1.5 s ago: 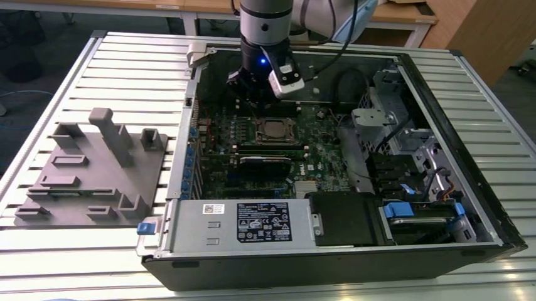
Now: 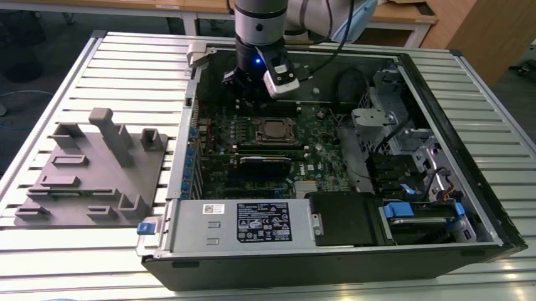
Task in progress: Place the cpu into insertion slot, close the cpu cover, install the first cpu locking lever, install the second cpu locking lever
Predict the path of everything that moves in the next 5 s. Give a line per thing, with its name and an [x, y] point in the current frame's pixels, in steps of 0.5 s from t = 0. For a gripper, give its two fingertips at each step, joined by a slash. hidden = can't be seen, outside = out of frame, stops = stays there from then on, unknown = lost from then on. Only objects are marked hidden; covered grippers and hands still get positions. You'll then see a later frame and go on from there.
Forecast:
gripper: [257, 115]/[257, 115] [255, 115]/[255, 115] [253, 115]/[253, 115] [253, 115]/[253, 115] [253, 114]/[253, 114] [252, 114]/[251, 114] [249, 114]/[249, 114] [247, 114]/[247, 114] [245, 115]/[245, 115] stops

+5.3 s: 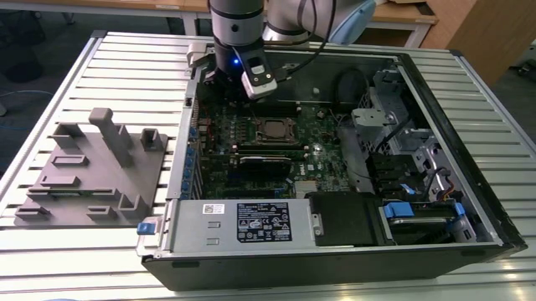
metal cpu locking lever: [250, 108] [250, 108] [250, 108] [250, 108] [250, 108] [250, 108] [250, 108] [253, 107] [256, 106] [264, 109] [269, 110]
gripper: [241, 115]/[240, 115] [240, 113]/[239, 113] [239, 109]/[238, 108] [238, 104]/[238, 104] [238, 101]/[237, 101] [238, 101]/[237, 101] [240, 101]/[240, 101] [246, 101]/[245, 101] [251, 101]/[251, 101] [255, 102]/[255, 102] [258, 102]/[257, 102]

